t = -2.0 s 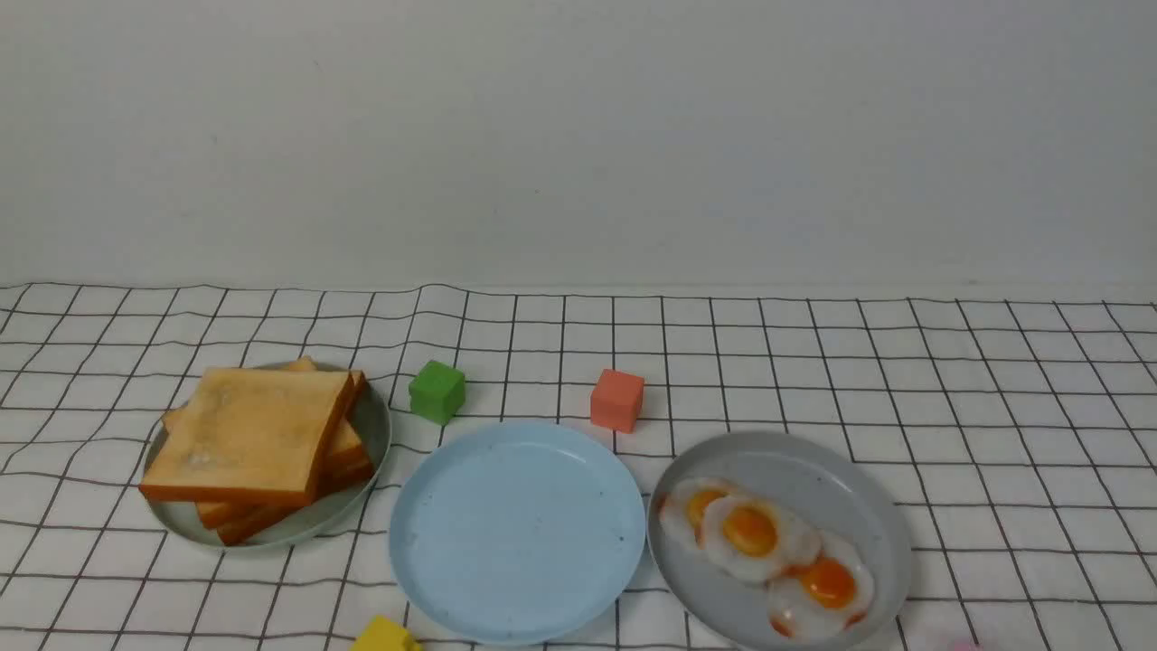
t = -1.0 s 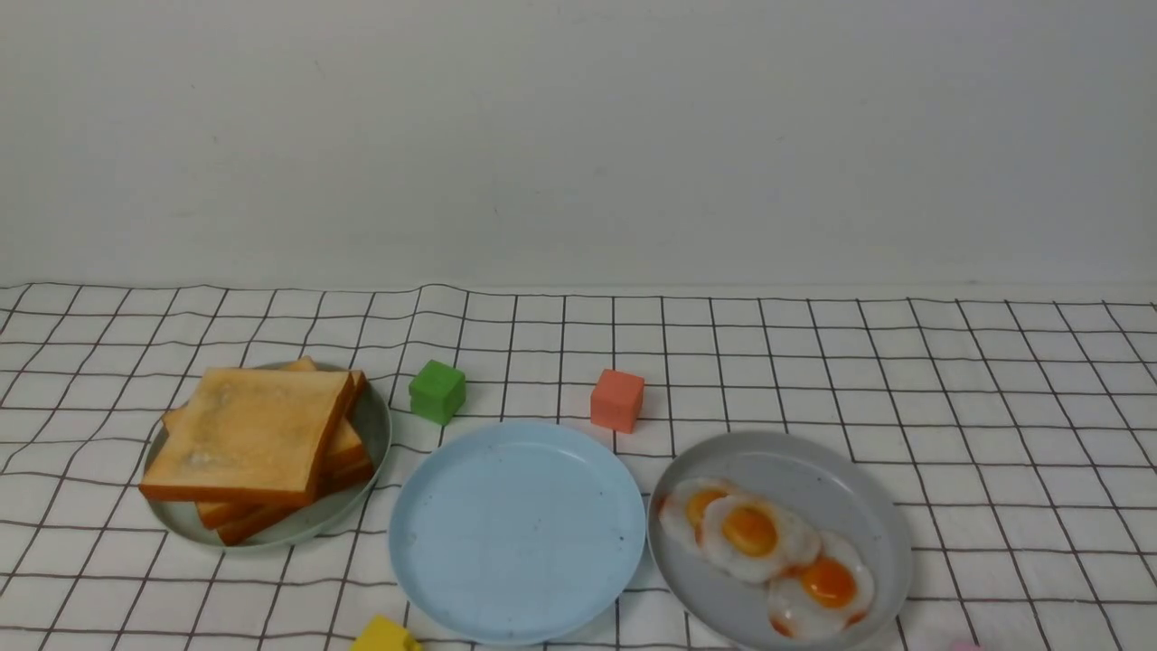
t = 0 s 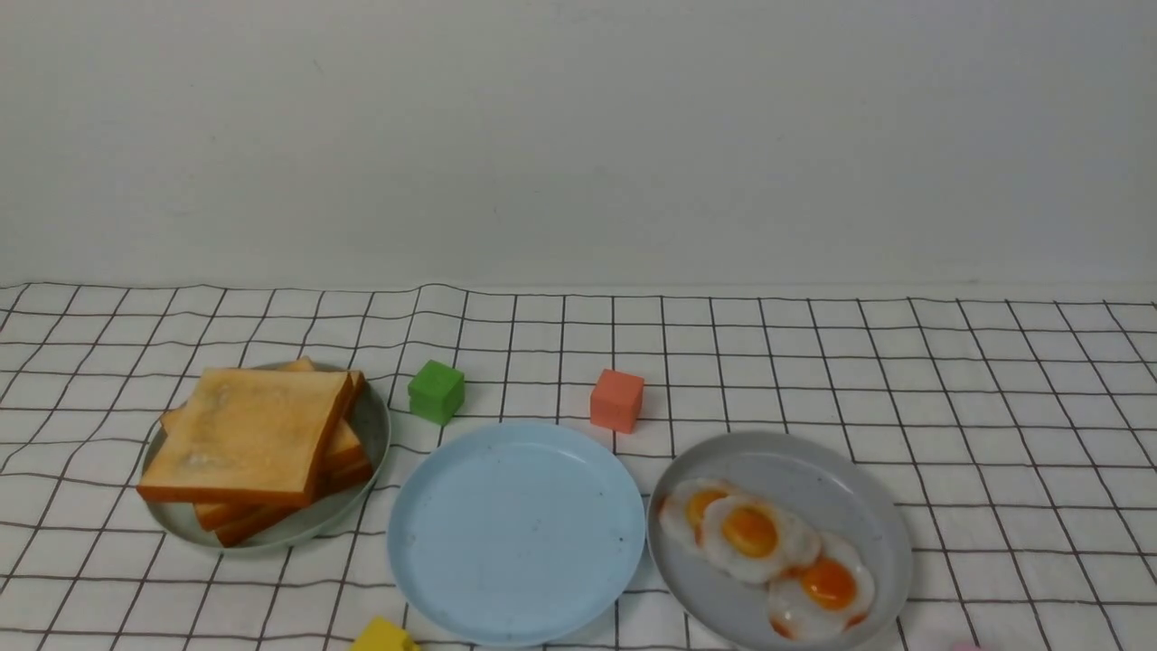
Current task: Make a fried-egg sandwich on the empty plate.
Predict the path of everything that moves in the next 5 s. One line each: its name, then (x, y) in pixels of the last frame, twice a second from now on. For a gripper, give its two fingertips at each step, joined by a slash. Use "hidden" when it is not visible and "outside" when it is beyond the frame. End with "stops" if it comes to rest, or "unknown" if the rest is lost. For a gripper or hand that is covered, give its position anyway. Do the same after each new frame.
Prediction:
toast slice: (248, 436) (248, 436) (248, 436) (248, 436) (248, 436) (249, 436) (252, 434) (244, 419) (279, 387) (458, 404) (504, 497)
robot's left gripper: outside outside outside/(12, 316) (85, 390)/(125, 364) (107, 438)/(153, 408) (123, 480)/(179, 447) (145, 482)/(193, 449) (171, 469)/(178, 465) (153, 398)/(160, 395) (400, 435)/(408, 432) (431, 520)/(439, 517)
robot's right gripper: outside outside outside (857, 500)/(893, 485) (861, 515)/(896, 499) (857, 518)/(893, 502) (857, 518)/(893, 502) (858, 519)/(893, 503) (864, 538)/(900, 521) (882, 539)/(918, 520) (883, 528)/(918, 509)

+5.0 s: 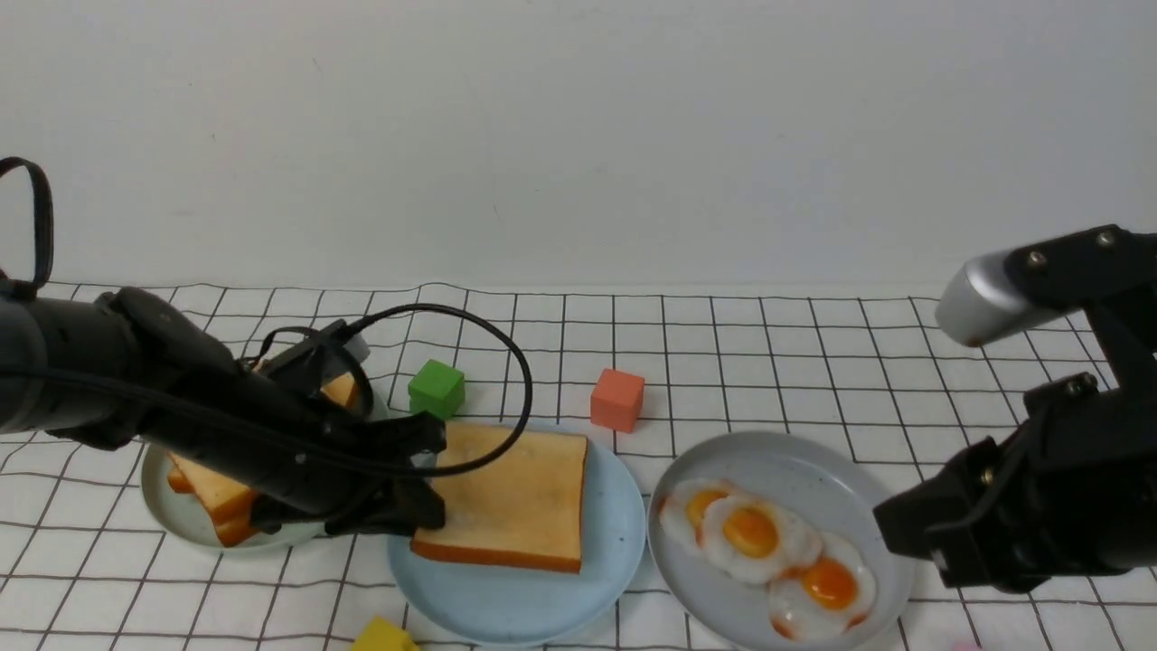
robot's left gripper: (431, 520)/(439, 517) (395, 520)/(456, 496) (304, 411)/(354, 414) (347, 560)/(347, 560) (384, 613)/(384, 614) (385, 617)/(385, 617) stops
robot's right gripper: (883, 528)/(918, 509) (912, 471)/(952, 454) (854, 478)/(896, 463) (795, 484)/(825, 476) (775, 499)/(793, 478) (754, 511)/(764, 494) (759, 502)/(759, 501) (767, 508)/(770, 487) (747, 490)/(751, 465) (748, 506)/(752, 482) (749, 508)/(749, 507)

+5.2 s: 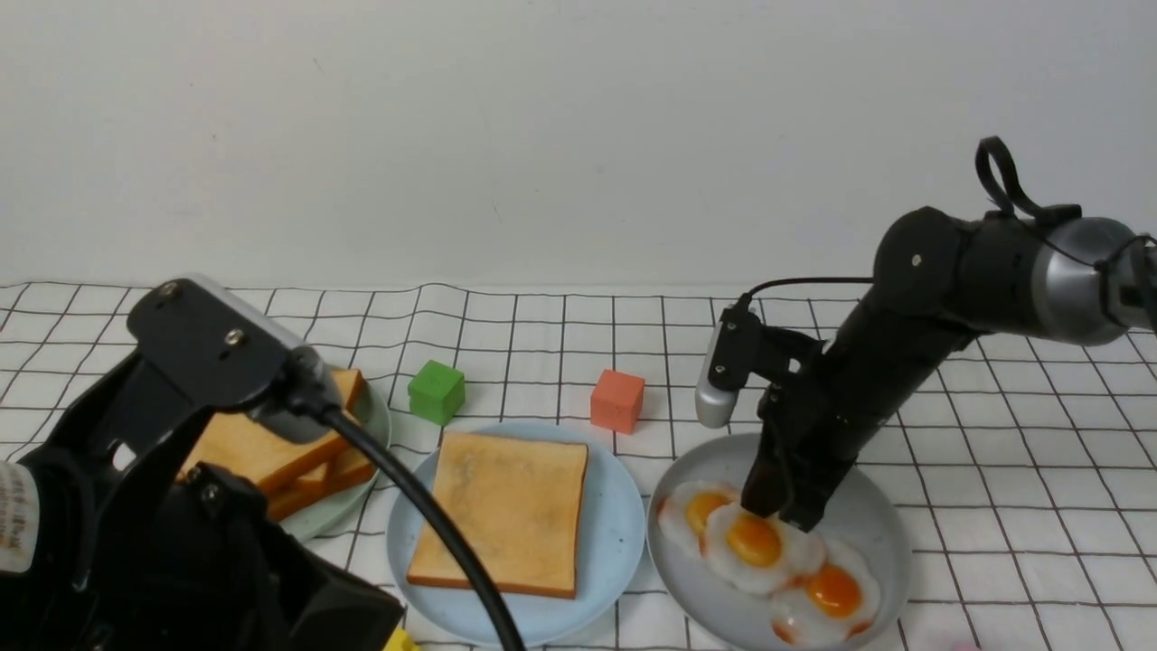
fried egg: (763, 548) (712, 485) (548, 491) (513, 502) (517, 510) (517, 510) (517, 510) (517, 510) (517, 510) hidden hidden
toast slice: (257, 436) (257, 436) (257, 436) (257, 436) (257, 436) (257, 436) (257, 436) (261, 436) (255, 386) (386, 431) (508, 488)
robot's left gripper: (380, 619)/(385, 624) (353, 647)/outside (231, 645)/outside (219, 624)/(230, 634) (299, 512)/(306, 513) (135, 424)/(139, 420) (173, 467)/(207, 431) (188, 471)/(208, 451) (162, 409)/(177, 398) (410, 444)/(426, 442) (441, 473)/(456, 472)
robot's right gripper: (751, 504)/(751, 503) (732, 433)/(733, 432) (527, 431)/(528, 429) (504, 442)/(528, 407) (714, 237)/(725, 226) (911, 340)/(912, 339) (917, 398)/(918, 395) (918, 418)/(920, 413) (909, 418)/(912, 411) (907, 419)/(912, 408) (908, 445)/(914, 430)

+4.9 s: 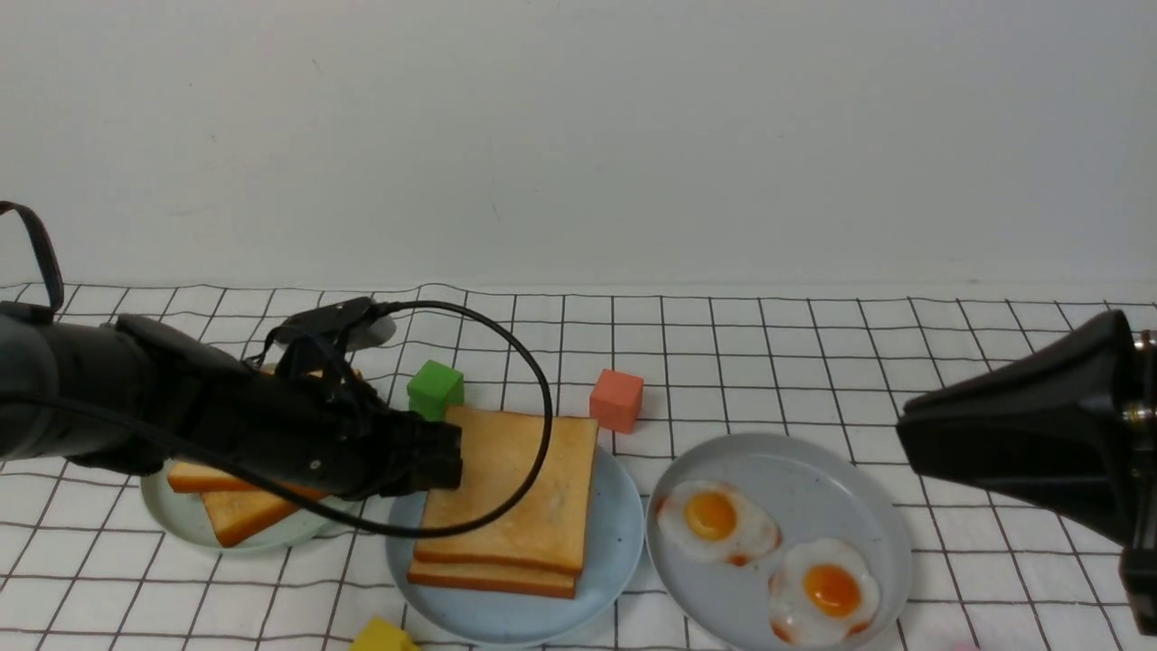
robot's left gripper: (441, 474)/(456, 473) (404, 442)/(448, 441) (426, 416)/(466, 414) outside outside outside outside outside stops
robot's right gripper: (908, 442)/(914, 428) (906, 452)/(914, 432) (1087, 484)/(1105, 470) outside outside outside outside outside outside outside outside

